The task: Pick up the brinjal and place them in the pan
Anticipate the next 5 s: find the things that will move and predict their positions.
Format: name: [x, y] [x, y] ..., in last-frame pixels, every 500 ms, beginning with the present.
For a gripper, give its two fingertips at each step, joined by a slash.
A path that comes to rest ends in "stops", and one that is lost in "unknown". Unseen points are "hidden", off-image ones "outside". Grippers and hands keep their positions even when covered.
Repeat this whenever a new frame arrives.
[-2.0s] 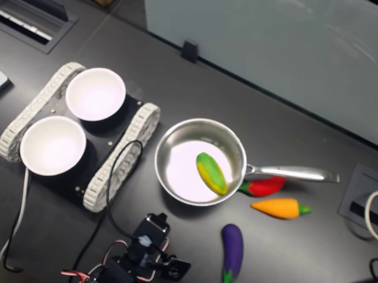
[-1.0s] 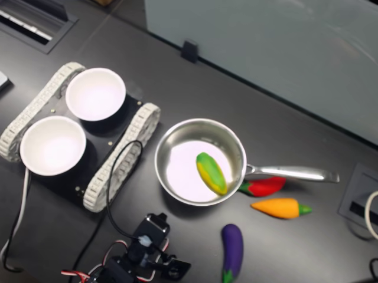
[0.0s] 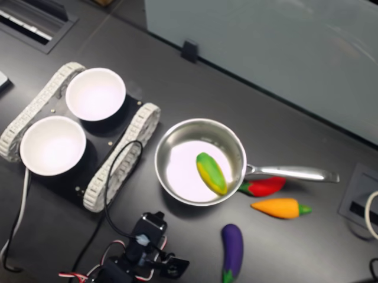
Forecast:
robot's right gripper: [160, 212]/[160, 213] [163, 213]/[162, 214] [170, 212]/[169, 213] [183, 217]/[182, 217] [206, 225]/[205, 225] [228, 238]/[227, 239] [243, 241]/[236, 241] [260, 245]/[233, 244] [256, 250]/[226, 248] [263, 254]/[225, 250] [270, 259]/[223, 254]

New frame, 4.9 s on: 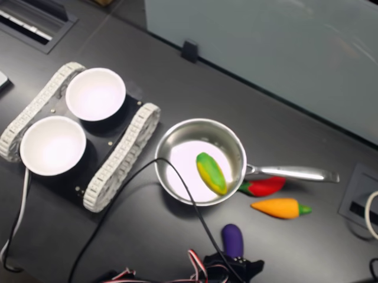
purple toy brinjal: [233, 253] [233, 253] [233, 253] [233, 253] [233, 253] [233, 253] [232, 253] [231, 254] [228, 255] [225, 259] [240, 267]
robot's right gripper: [272, 260]/[225, 254] [270, 259]/[224, 253] [269, 257]/[224, 252] [261, 251]/[219, 248] [252, 251]/[213, 248] [243, 249]/[215, 247] [236, 248]/[219, 247] [228, 247]/[221, 247] [228, 248]/[221, 248] [225, 255]/[218, 254] [245, 263]/[237, 262]

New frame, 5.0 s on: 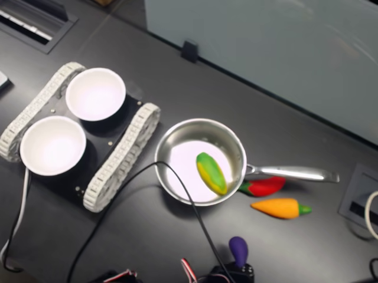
purple toy brinjal: [240, 267] [252, 270] [255, 247] [258, 223] [239, 196] [220, 169] [210, 162] [204, 162] [200, 162] [202, 155] [208, 145]
robot's right gripper: [245, 263]/[237, 262] [262, 267]/[254, 265] [275, 250]/[268, 250] [272, 218]/[265, 218] [250, 179]/[244, 181] [229, 152]/[225, 156] [214, 146]/[210, 150] [207, 153]/[203, 157] [202, 152]/[198, 156] [205, 144]/[196, 158] [213, 124]/[187, 162]

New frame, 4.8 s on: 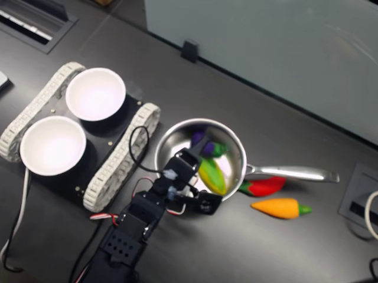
robot's right gripper: [212, 129]/[191, 160] [212, 123]/[184, 164] [198, 136]/[182, 163] [181, 161]/[181, 162] [174, 159]/[174, 160] [161, 166]/[160, 166] [155, 181]/[155, 181] [159, 196]/[158, 197] [158, 203]/[158, 204] stops

